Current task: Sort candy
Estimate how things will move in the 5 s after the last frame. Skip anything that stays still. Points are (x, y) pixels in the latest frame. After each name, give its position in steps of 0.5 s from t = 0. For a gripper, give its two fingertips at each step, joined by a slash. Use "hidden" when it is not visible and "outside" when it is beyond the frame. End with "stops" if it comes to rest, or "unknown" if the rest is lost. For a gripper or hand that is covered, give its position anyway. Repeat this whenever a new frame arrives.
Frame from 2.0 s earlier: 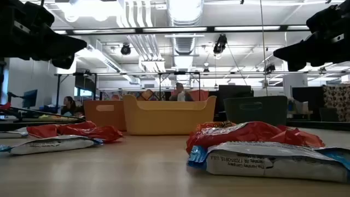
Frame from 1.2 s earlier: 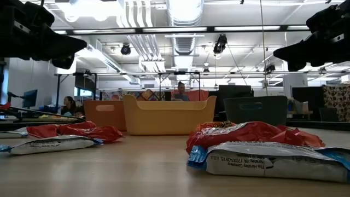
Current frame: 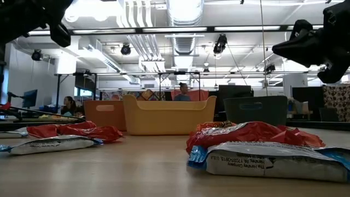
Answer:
robot's left gripper: outside (96, 41)/(96, 41) (100, 37)/(100, 37) (104, 33)/(104, 33) (105, 33)/(105, 33) (105, 32)/(105, 32) (105, 29)/(105, 29) stops
robot's right gripper: (274, 60)/(273, 59) (268, 50)/(268, 51) (316, 85)/(318, 87) (301, 57)/(303, 59) (313, 70)/(315, 72) (322, 68)/(322, 69) (315, 70)/(312, 76) outside outside outside outside

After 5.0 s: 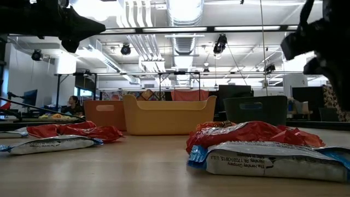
orange candy packet: hidden hidden hidden (348, 132) (256, 74) (177, 55) (172, 89) (173, 95) hidden hidden hidden
robot's left gripper: (105, 29)/(105, 29) (105, 29)/(105, 29) (105, 28)/(105, 28) (105, 28)/(105, 28) (105, 28)/(105, 28) (106, 33)/(106, 33) (86, 50)/(86, 50) (70, 70)/(70, 70) (46, 79)/(46, 79) (43, 92)/(31, 86) (45, 128)/(24, 126)
robot's right gripper: outside outside outside outside (254, 73)/(254, 74) (159, 48)/(159, 48) (168, 91)/(169, 91) (167, 94)/(169, 93) (168, 93)/(172, 91) (172, 82)/(176, 81) (180, 83)/(184, 83)

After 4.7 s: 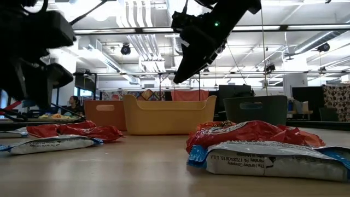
red candy packet: (60, 130) (61, 129) (62, 129) (72, 122) (89, 110) (106, 98) hidden hidden hidden hidden hidden
robot's left gripper: (45, 110)/(23, 102) (47, 134)/(29, 132) (48, 142)/(45, 142) (50, 107)/(49, 107) (105, 76)/(105, 76) (103, 97)/(103, 97) (103, 101)/(106, 101) (105, 95)/(108, 94) (116, 64)/(116, 60) (119, 29)/(116, 22) (120, 24)/(116, 18)
robot's right gripper: (177, 82)/(181, 82) (181, 84)/(184, 83) (181, 84)/(184, 84) (183, 77)/(186, 78) (189, 62)/(192, 64) (198, 69)/(201, 71) (199, 69)/(202, 71) (208, 74)/(211, 76) (237, 78)/(240, 84) (328, 79)/(310, 86) outside

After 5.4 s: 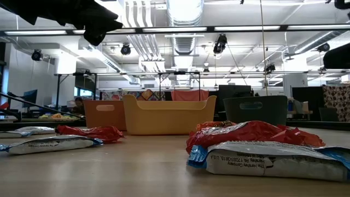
silver and blue candy bar: hidden hidden hidden hidden (302, 93) (237, 76) (254, 92) hidden hidden hidden hidden
robot's left gripper: (120, 24)/(116, 18) (120, 24)/(117, 17) (120, 24)/(117, 17) (121, 24)/(117, 17) (121, 23)/(118, 16) (122, 19)/(119, 12) (123, 26)/(120, 20) (123, 27)/(121, 21) (124, 37)/(124, 34) (124, 60)/(124, 57) (117, 80)/(118, 78)
robot's right gripper: outside outside outside outside (267, 73)/(265, 73) (232, 73)/(232, 73) (255, 94)/(255, 94) (254, 99)/(255, 98) (252, 100)/(255, 97) (218, 80)/(220, 80) (211, 78)/(213, 79)

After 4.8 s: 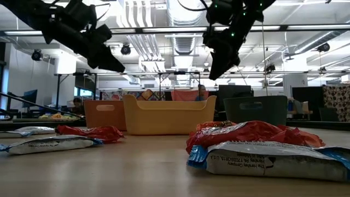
silver and blue candy bar: (35, 131) (35, 131) (35, 131) (35, 131) (35, 131) (35, 131) (35, 130) (33, 129) (34, 127) (58, 90) (98, 49)
robot's left gripper: (122, 70)/(123, 69) (104, 85)/(105, 83) (61, 80)/(62, 75) (36, 98)/(40, 94) (41, 112)/(48, 108) (37, 125)/(45, 123) (41, 132)/(47, 131) (41, 133)/(47, 132) (44, 130)/(46, 130) (57, 102)/(57, 101) (113, 45)/(112, 44)
robot's right gripper: (211, 78)/(214, 79) (209, 76)/(211, 76) (211, 78)/(213, 78) (208, 75)/(210, 77) (207, 73)/(210, 76) (209, 75)/(213, 78) (215, 76)/(218, 80) (214, 74)/(216, 79) (211, 73)/(213, 78) (207, 71)/(208, 75) (196, 67)/(196, 72)

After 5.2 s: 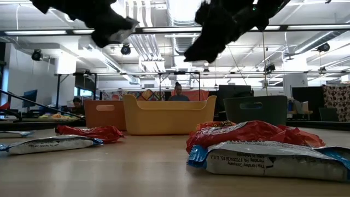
silver and blue candy bar: (124, 31) (159, 22) (178, 28) (189, 46) (200, 64) (219, 79) (243, 93) (248, 95) (244, 95) hidden hidden
robot's left gripper: (131, 30)/(131, 29) (163, 18)/(163, 17) (182, 22)/(182, 22) (182, 25)/(182, 23) (165, 30)/(166, 26) (134, 59)/(133, 57) (115, 67)/(115, 66) (112, 60)/(114, 58) (115, 68)/(117, 67) (119, 57)/(119, 54) (101, 43)/(99, 37)
robot's right gripper: (184, 54)/(183, 60) (172, 30)/(172, 38) (171, 29)/(172, 37) (172, 35)/(172, 35) (186, 64)/(186, 64) (232, 93)/(232, 92) (251, 100)/(252, 100) (252, 100)/(253, 100) (249, 99)/(250, 99) (252, 94)/(256, 93) (230, 71)/(233, 73)

